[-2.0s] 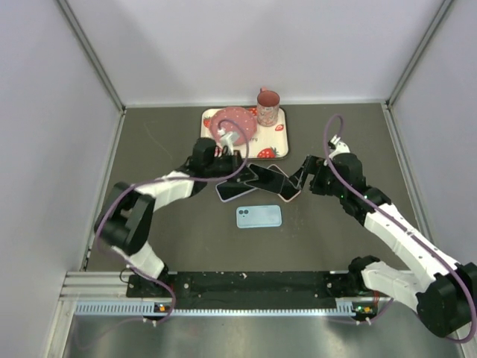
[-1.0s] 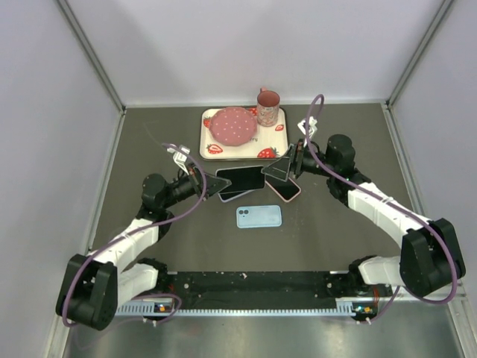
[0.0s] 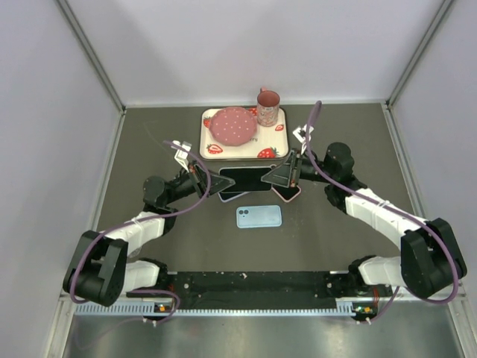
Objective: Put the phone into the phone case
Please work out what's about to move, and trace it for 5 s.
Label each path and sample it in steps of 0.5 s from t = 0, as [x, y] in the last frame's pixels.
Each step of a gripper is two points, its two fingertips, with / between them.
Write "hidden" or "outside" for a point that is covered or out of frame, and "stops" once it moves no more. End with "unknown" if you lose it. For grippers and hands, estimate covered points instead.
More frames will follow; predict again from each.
black phone: [245, 178] [244, 179] [257, 179] [277, 180] [272, 186] [262, 199] [260, 205] [259, 210] [259, 214] stops
robot's left gripper: [234, 179]/[234, 179] [234, 178]/[234, 179] [224, 171]/[235, 175] [222, 185]/[240, 191] [214, 185]/[233, 190] [214, 186]/[233, 191] [217, 190]/[236, 195] [220, 193]/[238, 197] [224, 198]/[240, 201] [233, 209]/[247, 210] [238, 208]/[251, 207]
robot's right gripper: [261, 177]/[262, 176] [261, 177]/[261, 177] [270, 178]/[270, 178] [289, 179]/[289, 179] [285, 184]/[285, 184] [274, 197]/[274, 197] [271, 204]/[271, 204] [272, 207]/[272, 207] [272, 212]/[273, 212] stops

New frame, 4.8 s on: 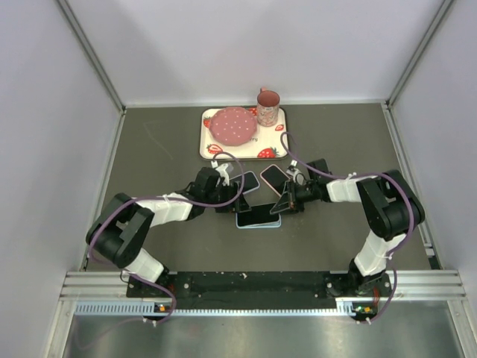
robot's left gripper: [238, 209]/[251, 209] [237, 201]/[249, 201] [259, 209]/[259, 209] [264, 216]/[264, 216] [265, 216]/[265, 216] [263, 216]/[263, 216] [264, 217]/[264, 217] [267, 214]/[267, 214] stops
robot's right gripper: [271, 213]/[272, 214] [272, 214]/[272, 214] [271, 214]/[271, 215] [270, 216]/[270, 216] [266, 216]/[271, 217] [266, 217]/[275, 217] [267, 215]/[277, 215] [279, 215]/[291, 216] [275, 214]/[286, 216] [273, 219]/[277, 220] [274, 220]/[277, 220]

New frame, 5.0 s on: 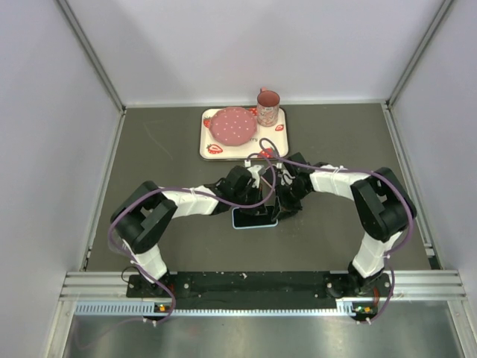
robot's left gripper: [265, 212]/[265, 212] [263, 211]/[263, 211] [263, 211]/[263, 211] [262, 211]/[262, 211] [262, 209]/[262, 209] [251, 212]/[251, 212] [240, 205]/[244, 206] [234, 211]/[239, 211] [235, 211]/[240, 211] [225, 196]/[242, 199] [210, 184]/[233, 188]
robot's right gripper: [274, 220]/[277, 220] [274, 209]/[279, 210] [272, 209]/[275, 209] [274, 211]/[276, 211] [274, 209]/[276, 209] [265, 212]/[277, 213] [268, 219]/[276, 220] [271, 224]/[276, 224] [273, 225]/[275, 225] [272, 212]/[291, 208] [281, 189]/[305, 184]

